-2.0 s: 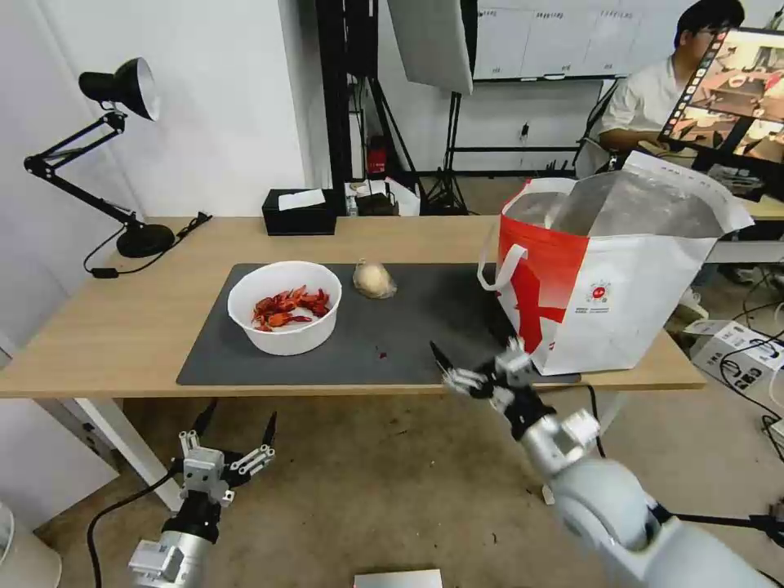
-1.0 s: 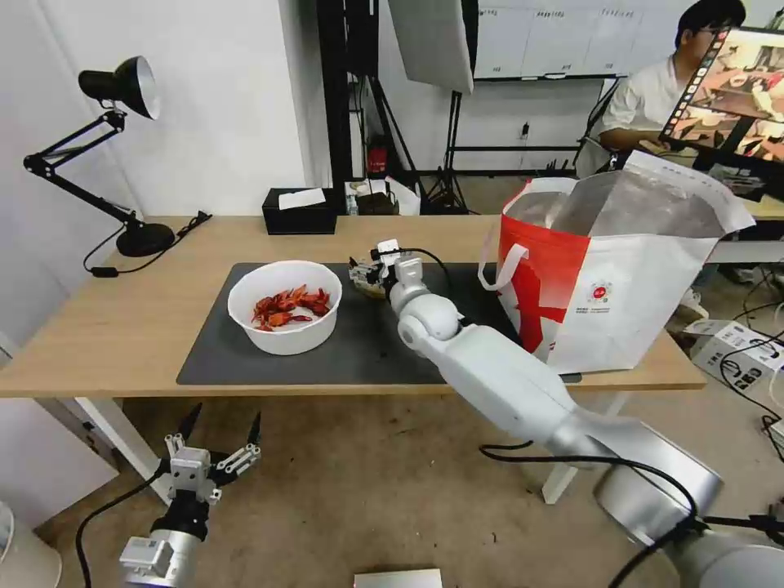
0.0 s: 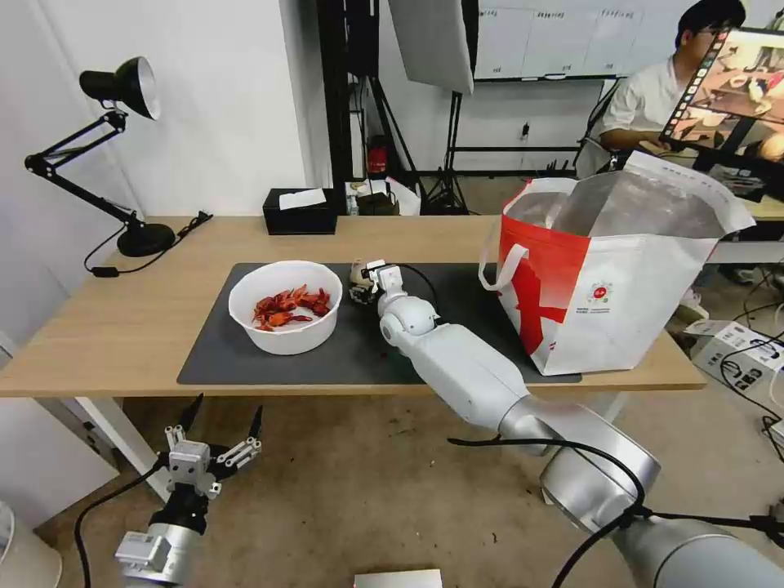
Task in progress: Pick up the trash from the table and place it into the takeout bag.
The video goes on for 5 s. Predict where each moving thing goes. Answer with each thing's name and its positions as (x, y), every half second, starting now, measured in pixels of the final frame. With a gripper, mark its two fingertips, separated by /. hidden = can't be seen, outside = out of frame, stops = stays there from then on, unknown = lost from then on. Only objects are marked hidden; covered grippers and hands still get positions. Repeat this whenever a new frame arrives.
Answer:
bun in clear plastic wrap: (371, 278) (375, 273) (407, 246) (524, 188) hidden hidden hidden hidden hidden hidden hidden
robot's left gripper: (200, 398)/(262, 408) (201, 401)/(262, 410) (209, 403)/(271, 413) (225, 403)/(287, 416) stops
robot's right gripper: (385, 277)/(355, 286) (382, 283)/(374, 285) (406, 256)/(405, 257) (542, 171)/(541, 171) (605, 185)/(604, 185) (629, 184)/(602, 181) (644, 195)/(582, 189) (643, 193)/(575, 187) (546, 237)/(488, 249) (566, 329)/(508, 344) (561, 388)/(504, 398)

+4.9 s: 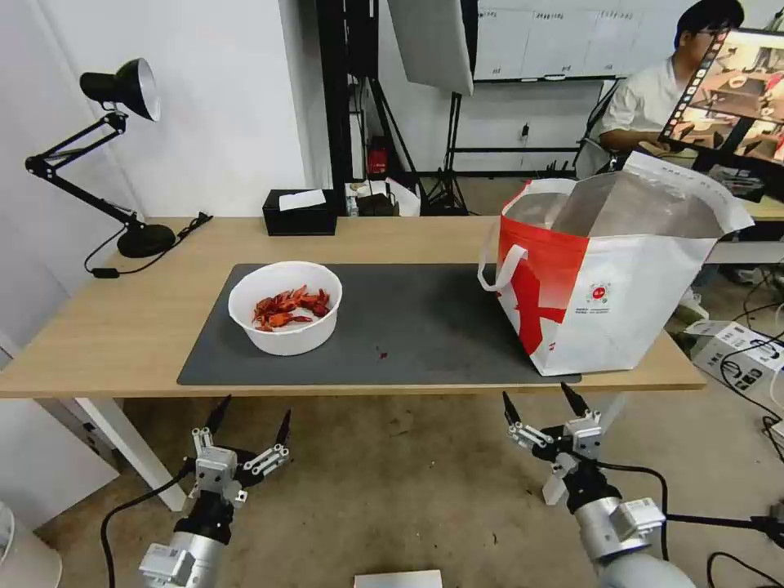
white bowl of crayfish shells: (285, 307) (285, 307) (285, 307) (285, 307) (285, 307) (285, 307) (286, 308) (295, 300) (335, 254) (431, 205) (541, 165)
robot's left gripper: (228, 399)/(290, 412) (212, 362)/(275, 375) (182, 295)/(239, 303) (210, 296)/(255, 291) (216, 312)/(259, 300) (219, 323)/(263, 308) (231, 324)/(262, 312) (246, 321)/(253, 318) (274, 284)/(275, 284) (385, 187)/(385, 187) (482, 155)/(483, 155)

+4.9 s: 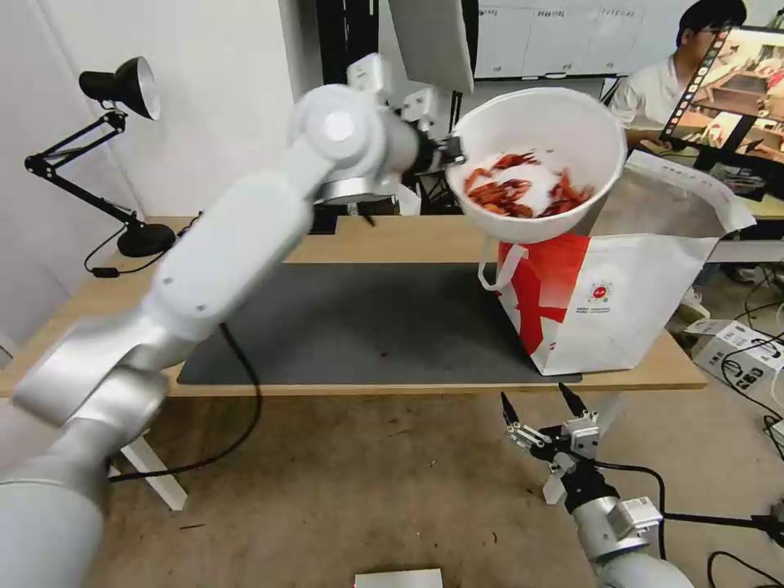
white bowl of crayfish shells: (537, 165) (561, 166) (586, 167) (590, 164) (579, 173) (586, 198) (583, 229) (581, 248) stops
robot's left gripper: (467, 158)/(467, 158) (527, 140)/(527, 139) (518, 157)/(518, 157) (522, 146)/(522, 146) (508, 148)/(509, 148) (525, 166)/(537, 167) (509, 177)/(554, 179) (413, 194)/(467, 193) (288, 258)/(338, 263) (235, 298)/(291, 308) (195, 372)/(253, 375)

